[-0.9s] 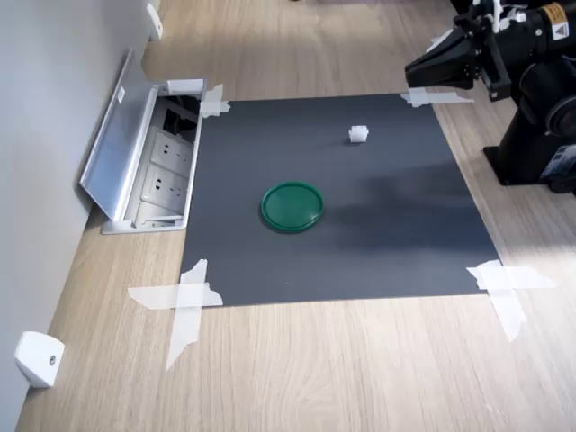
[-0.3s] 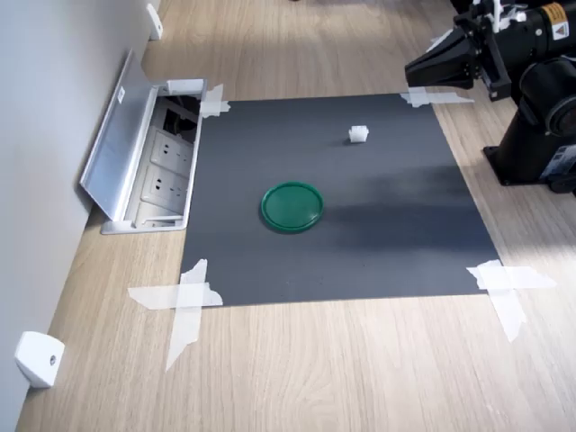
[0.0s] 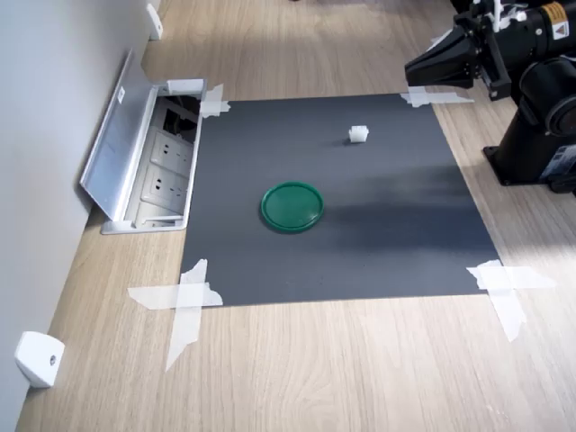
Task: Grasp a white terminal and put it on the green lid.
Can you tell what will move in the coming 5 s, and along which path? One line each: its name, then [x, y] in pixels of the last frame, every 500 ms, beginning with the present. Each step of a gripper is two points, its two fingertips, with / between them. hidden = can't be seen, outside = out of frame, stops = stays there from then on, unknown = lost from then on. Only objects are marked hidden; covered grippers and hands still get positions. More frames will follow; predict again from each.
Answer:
gripper: [408, 79]/[408, 79] [409, 69]/[409, 69] [436, 54]/[436, 54] [440, 44]/[440, 44] [439, 103]/[427, 91] [413, 104]/[399, 84] [390, 110]/[380, 93] [366, 132]/[358, 116] [363, 140]/[356, 125] [364, 140]/[356, 127] [357, 130]/[355, 127]

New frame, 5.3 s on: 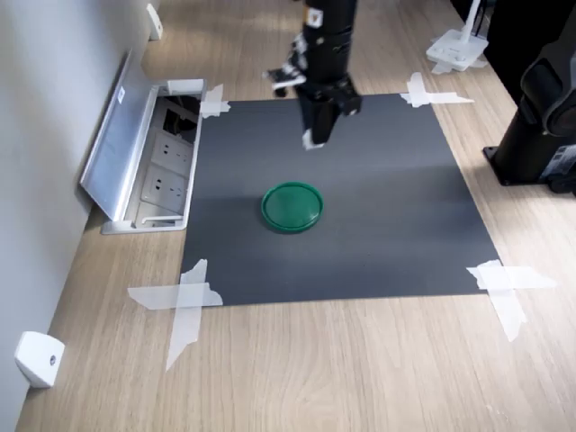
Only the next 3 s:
white terminal block: [313, 139] [291, 181] [290, 188] [295, 191] stops
gripper: [324, 137]/[321, 133] [299, 184]/[296, 180] [294, 190]/[288, 181] [296, 189]/[287, 175] [278, 65]/[278, 64] [361, 14]/[361, 14] [391, 92]/[391, 92]

